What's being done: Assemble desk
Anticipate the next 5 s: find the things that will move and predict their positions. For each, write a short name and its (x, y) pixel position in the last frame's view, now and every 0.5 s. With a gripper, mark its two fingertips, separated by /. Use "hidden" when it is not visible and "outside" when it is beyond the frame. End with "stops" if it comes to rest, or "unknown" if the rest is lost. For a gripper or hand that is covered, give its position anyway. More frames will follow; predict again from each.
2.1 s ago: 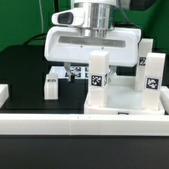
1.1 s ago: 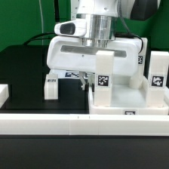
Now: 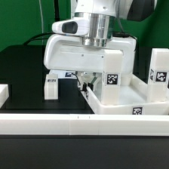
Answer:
white desk top with attached legs: (122, 94) (114, 92) (104, 92) (99, 92) (98, 94) (98, 96) (99, 98) (108, 99) (113, 100) stops
white square desk leg: (51, 86) (51, 86) (48, 86) (46, 86) (45, 86) stops
gripper: (84, 90)/(87, 91) (79, 91)/(82, 91) (79, 92)/(81, 92) (82, 94)/(83, 94) (92, 97)/(92, 96) (93, 98)/(93, 98) (110, 106)/(110, 106) (114, 107)/(114, 107) (122, 112)/(119, 105) (132, 115)/(127, 105) (116, 112)/(113, 103)

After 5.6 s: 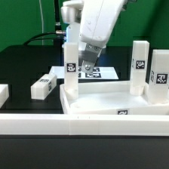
gripper: (88, 70)/(91, 65) (71, 61)/(88, 59) (61, 55)/(88, 57) (27, 56)/(65, 59) (28, 55)/(64, 59) (4, 61)/(33, 64) outside/(27, 64) (9, 64)/(29, 70) (12, 65)/(33, 70) (10, 67)/(33, 71) (12, 66)/(35, 70)

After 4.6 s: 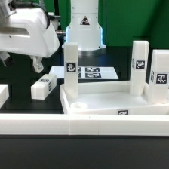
gripper: (12, 66)/(35, 70) (14, 65)/(37, 69) (14, 69)/(36, 73) (15, 76)/(37, 81) (17, 80)/(40, 85) (24, 83)/(48, 86) (24, 80)/(49, 82) (34, 75)/(57, 78) (31, 82)/(55, 85) (31, 87)/(54, 91) (36, 88)/(47, 89)

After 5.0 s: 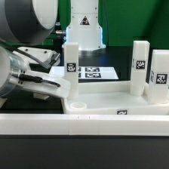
white square desk leg: (46, 86) (41, 78) (39, 64) (34, 57) (35, 57) (38, 61) (40, 63) (58, 64) (67, 63) (71, 64) (73, 67)
gripper: (36, 88)/(47, 89) (28, 79)/(39, 80) (25, 64)/(37, 64) (18, 52)/(31, 51) (13, 47)/(27, 46) (27, 37)/(43, 36) (33, 36)/(50, 37) (50, 38)/(68, 38) (65, 35)/(82, 35) (62, 38)/(79, 38) (68, 42)/(85, 43)

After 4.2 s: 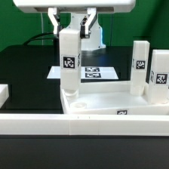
white desk top with attached legs: (114, 99) (114, 99) (114, 99) (114, 99) (114, 99) (114, 99) (114, 99) (114, 99) (111, 99) (109, 99) (108, 100)
white square desk leg: (70, 63) (72, 65) (74, 68) (77, 71) (79, 74) (78, 76) (78, 77) (77, 77) (74, 76) (71, 75) (69, 75)
gripper: (64, 37)/(80, 37) (66, 40)/(83, 41) (68, 43)/(85, 43) (73, 45)/(89, 45) (73, 48)/(89, 49) (72, 51)/(88, 52) (72, 52)/(88, 53) (71, 52)/(87, 53) (65, 51)/(81, 52) (58, 50)/(87, 53) (51, 39)/(87, 42)

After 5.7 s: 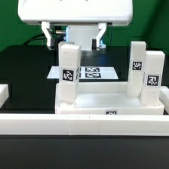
white desk top with attached legs: (108, 100) (108, 100) (108, 100) (108, 100) (110, 100) (112, 101) stops
white square desk leg: (69, 75) (69, 75) (69, 75) (69, 75) (69, 75) (71, 77) (74, 79) (76, 79) stops
gripper: (57, 49)/(92, 50) (57, 58)/(91, 57) (53, 56)/(89, 56) (61, 59)/(78, 58) (61, 59)/(77, 59) (63, 62)/(74, 64) (70, 63)/(75, 66) (69, 61)/(78, 67) (66, 62)/(93, 66) (60, 64)/(96, 64) (56, 65)/(92, 63)

